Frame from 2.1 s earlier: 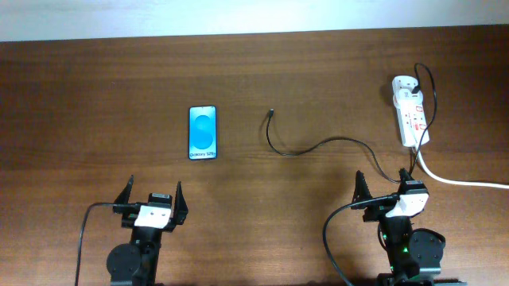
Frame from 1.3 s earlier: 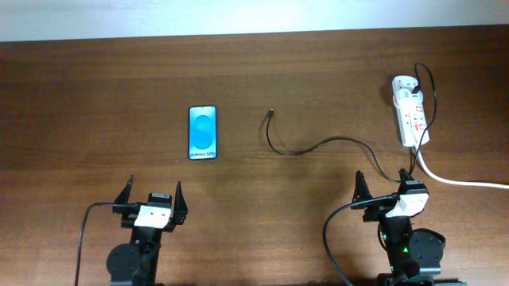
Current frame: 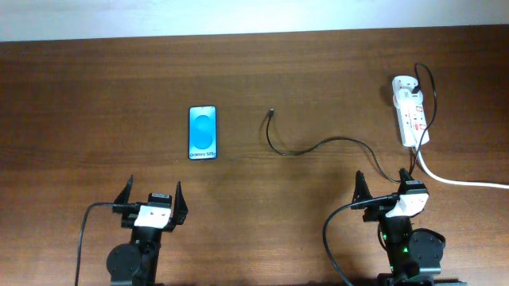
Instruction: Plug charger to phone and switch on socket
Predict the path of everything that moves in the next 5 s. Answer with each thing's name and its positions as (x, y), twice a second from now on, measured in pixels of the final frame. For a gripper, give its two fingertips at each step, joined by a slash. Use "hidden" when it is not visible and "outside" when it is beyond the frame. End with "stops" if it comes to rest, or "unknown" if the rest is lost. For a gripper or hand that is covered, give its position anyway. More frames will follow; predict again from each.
blue-screen smartphone: (203, 133) (203, 133) (203, 133) (203, 133) (203, 133) (203, 133) (203, 133) (201, 133) (205, 129) (211, 122) (209, 120)
robot's left gripper: (133, 178)/(177, 183) (133, 178)/(177, 183) (135, 169)/(180, 176) (166, 115)/(201, 121) (178, 105)/(214, 105) (184, 128)/(217, 128) (186, 131)/(218, 131) (188, 135)/(215, 132) (190, 117)/(217, 114) (197, 119)/(222, 107) (204, 119)/(218, 94)

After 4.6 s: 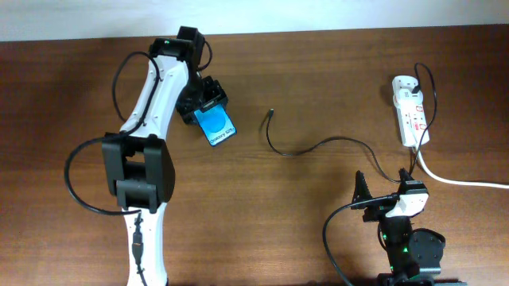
blue-screen smartphone: (212, 121) (209, 120) (207, 119) (216, 113) (244, 101) (238, 115) (245, 120) (249, 125) (254, 126) (270, 102) (286, 79)
robot's left gripper: (199, 122)/(223, 108) (203, 121)/(217, 97) (195, 128)/(210, 104) (214, 132)/(224, 105) (240, 118)/(246, 88) (231, 129)/(240, 102) (240, 132)/(251, 106) (244, 134)/(255, 108) (250, 119)/(250, 119) (279, 78)/(279, 75) (271, 60)/(272, 55)
robot's right gripper: (359, 172)/(400, 169) (353, 157)/(392, 153) (330, 106)/(362, 113) (300, 97)/(328, 108) (289, 97)/(316, 110) (278, 100)/(307, 111) (250, 117)/(268, 121) (250, 121)/(257, 123) (255, 123)/(256, 124) (342, 53)/(343, 53) (299, 68)/(299, 69)

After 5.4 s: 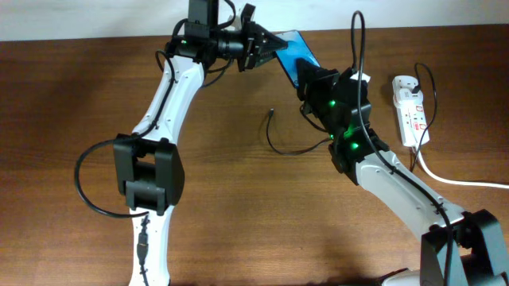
blue-screen smartphone: (299, 60) (277, 66) (254, 73) (231, 80) (216, 77) (209, 75) (216, 77) (228, 80) (236, 83) stops
black charger cable: (364, 143) (364, 143) (364, 143) (364, 143) (364, 143) (364, 143) (367, 142) (371, 142) (360, 148) (343, 150) (340, 150)
robot's left gripper: (284, 49)/(286, 43) (293, 42)/(294, 40) (280, 38)/(281, 36) (234, 66)/(234, 65) (211, 61)/(211, 59) (211, 62)/(211, 60) (211, 63)/(211, 62) (231, 64)/(231, 62) (245, 66)/(245, 65) stops
robot's right gripper: (298, 63)/(297, 64) (292, 60)/(292, 60) (293, 52)/(294, 74) (311, 93)/(332, 105) (273, 112)/(286, 117) (263, 115)/(271, 119) (269, 121)/(269, 121) (298, 98)/(298, 98) (282, 124)/(282, 124) (245, 140)/(245, 140) (245, 133)/(245, 133)

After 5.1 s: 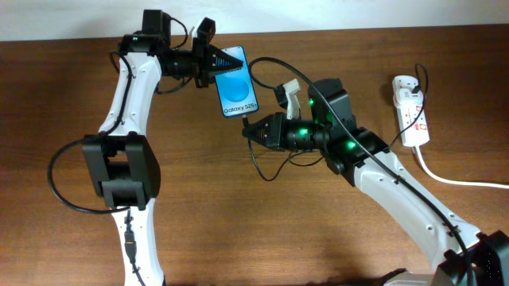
blue-screen smartphone: (235, 82) (237, 82) (237, 82) (241, 87) (244, 108) (247, 128) (244, 131) (241, 132) stops
robot's left gripper: (241, 65)/(241, 63) (246, 66)/(246, 65) (246, 65)/(246, 64) (251, 68)/(251, 67) (252, 100)/(254, 100) (253, 116)/(254, 115) (250, 121)/(257, 117) (218, 124)/(233, 119) (187, 59)/(207, 57) (168, 47)/(211, 45) (168, 47)/(211, 45)
robot's right gripper: (245, 133)/(245, 133) (244, 132)/(244, 132) (239, 129)/(239, 129) (246, 120)/(253, 123) (279, 112)/(290, 118) (285, 119)/(298, 125) (286, 120)/(298, 126) (286, 122)/(301, 127) (317, 100)/(338, 102) outside (505, 103)/outside

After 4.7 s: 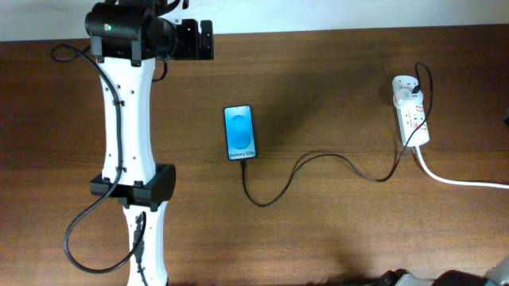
robot's right gripper: outside (492, 106)/outside (451, 95)/(470, 108) (423, 102)/(442, 113) (422, 104)/(441, 116) (418, 105)/(437, 117) (416, 109)/(435, 121) (480, 74)/(504, 92) (395, 70)/(448, 68) (428, 116)/(497, 106) (415, 129)/(481, 121)

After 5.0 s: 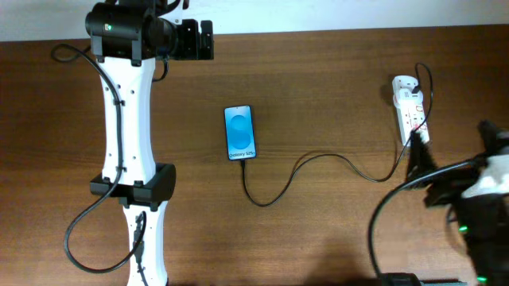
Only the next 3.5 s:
robot's left gripper: (168, 47)/(211, 45) (168, 47)/(211, 45) (168, 47)/(211, 45) (168, 47)/(211, 45) (168, 61)/(211, 64) (131, 124)/(180, 133) (130, 170)/(177, 175) (139, 177)/(182, 184)
robot's right gripper: (415, 129)/(481, 121) (366, 160)/(415, 153) (354, 174)/(396, 168) stops

